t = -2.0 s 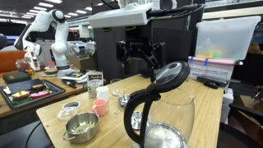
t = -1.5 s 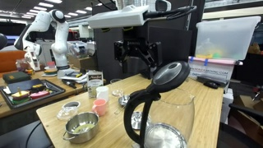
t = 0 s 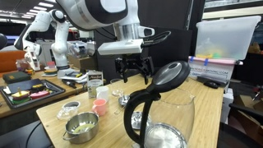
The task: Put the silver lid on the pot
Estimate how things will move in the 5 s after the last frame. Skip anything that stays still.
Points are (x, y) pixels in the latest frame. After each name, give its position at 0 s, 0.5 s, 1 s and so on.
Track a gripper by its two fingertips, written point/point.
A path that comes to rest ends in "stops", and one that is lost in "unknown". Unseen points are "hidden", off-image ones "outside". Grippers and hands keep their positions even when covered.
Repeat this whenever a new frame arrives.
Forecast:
silver lid: (141, 120) (141, 120) (141, 120) (141, 120) (141, 120) (141, 120) (141, 120) (141, 120) (142, 117) (141, 114) (128, 111)
black and grey kettle lid: (170, 76) (170, 76) (171, 77) (173, 81) (173, 87) (162, 70) (165, 71) (166, 71) (166, 71) (165, 70) (163, 70)
gripper: (147, 83)/(127, 82) (143, 95)/(123, 95) (144, 95)/(124, 95) (143, 103)/(124, 102) (142, 108)/(123, 106) (139, 115)/(121, 113) (140, 118)/(122, 117) (138, 118)/(129, 118) (135, 118)/(134, 118) (143, 111)/(142, 111) (130, 110)/(129, 110)

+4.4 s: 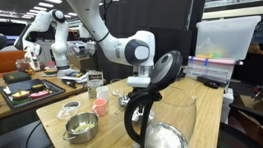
silver lid: (142, 115) (133, 111) (114, 110) (108, 106) (90, 108) (82, 113) (83, 118) (84, 122) (85, 122) stops
gripper: (141, 113)/(141, 113) (134, 109)/(134, 109) (115, 108)/(114, 108) (110, 103)/(110, 103) (92, 105)/(92, 105) (78, 107)/(77, 107) (85, 112)/(84, 112) (85, 120)/(84, 120) (86, 118)/(85, 118) (88, 118)/(87, 118) (90, 120)/(82, 119)

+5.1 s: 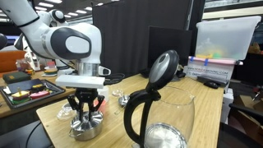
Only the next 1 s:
gripper: (90, 119)/(82, 119) (92, 119)/(80, 118) (97, 108)/(75, 108)

